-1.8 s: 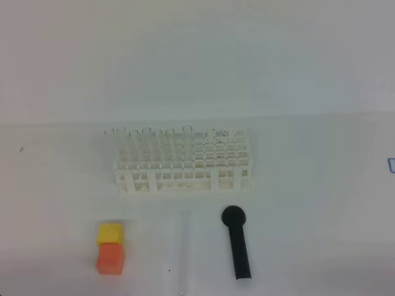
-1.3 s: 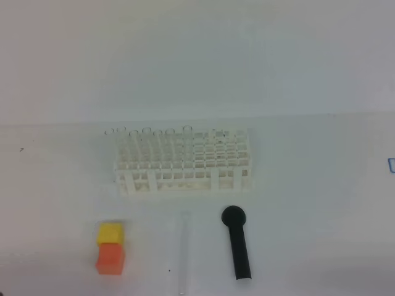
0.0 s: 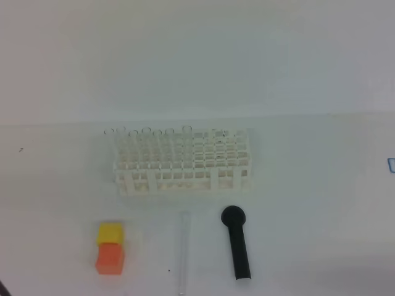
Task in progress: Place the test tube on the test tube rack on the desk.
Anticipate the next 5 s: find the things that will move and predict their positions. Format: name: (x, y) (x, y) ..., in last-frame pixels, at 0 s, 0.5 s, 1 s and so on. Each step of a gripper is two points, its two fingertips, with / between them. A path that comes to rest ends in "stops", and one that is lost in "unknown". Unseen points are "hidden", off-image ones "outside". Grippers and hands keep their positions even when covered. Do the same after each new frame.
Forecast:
left gripper: outside outside (23, 191)/(23, 208) (61, 199)/(63, 226) (119, 210)/(126, 241) (145, 252)/(163, 269) (159, 288)/(189, 289) (170, 259)/(194, 261) (175, 265)/(198, 267) (176, 267)/(200, 267) (176, 271)/(197, 271)

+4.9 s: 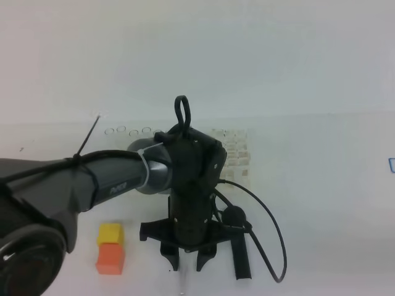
clear glass test tube: (184, 253) (188, 253) (193, 222) (205, 170) (202, 171) (223, 201) (232, 214) (233, 215) (234, 214) (234, 211) (235, 211)
left gripper: (175, 270)/(199, 271) (180, 273)/(193, 274) (184, 238)/(194, 242) (203, 183)/(209, 191) (205, 184)/(209, 194) (225, 215)/(230, 228) (233, 228)/(238, 242) (234, 228)/(238, 242) (236, 227)/(239, 242) (236, 224)/(240, 238) (237, 224)/(241, 238)
right gripper: outside outside outside outside outside (329, 260)/(333, 253) (308, 238)/(311, 230) (261, 234)/(264, 225) (233, 207)/(242, 188) (213, 191)/(232, 158) (207, 186)/(216, 166)

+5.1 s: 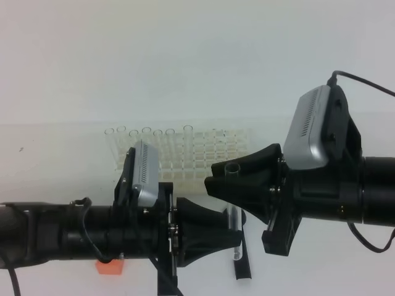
clear glass test tube: (235, 211) (234, 212) (236, 206) (254, 173) (277, 137) (276, 138) (272, 143) stops
left gripper: (237, 224)/(241, 239) (237, 222)/(242, 239) (238, 220)/(243, 240) (237, 229)/(242, 244) (227, 223)/(232, 234) (189, 186)/(196, 195) (89, 152)/(104, 154) (69, 145)/(85, 146) (67, 170)/(82, 171) (26, 216)/(36, 218) outside
right gripper: (206, 186)/(213, 170) (205, 185)/(212, 171) (207, 181)/(213, 166) (226, 148)/(235, 132) (249, 111)/(260, 94) (249, 113)/(259, 97) (244, 118)/(254, 101) stops

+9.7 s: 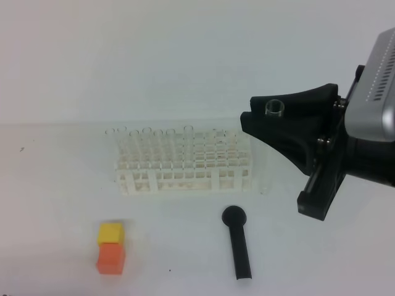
clear glass test tube: (269, 147) (269, 147) (269, 147) (269, 147) (263, 157) (261, 170) (280, 163) (271, 107) (214, 118) (209, 130) (205, 138)
right gripper: (241, 121)/(251, 104) (241, 121)/(251, 104) (241, 121)/(251, 104) (241, 121)/(251, 104) (235, 132)/(244, 117) (231, 146)/(241, 132) (250, 139)/(260, 126) (253, 73)/(267, 67) (203, 83)/(216, 77) (201, 96)/(214, 91) (199, 103)/(212, 100)

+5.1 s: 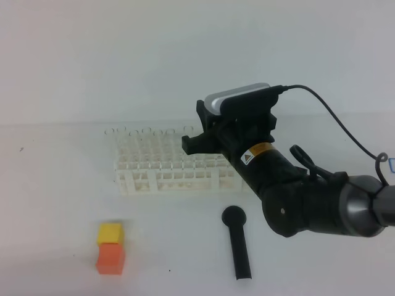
clear glass test tube: (205, 138) (200, 149) (199, 152) stops
right gripper: (199, 104)/(212, 100) (191, 118)/(204, 114) (189, 119)/(201, 114) (186, 115)/(198, 110) (185, 115)/(197, 110) (185, 114)/(201, 109) (184, 115)/(206, 107) (183, 117)/(211, 105) outside outside outside

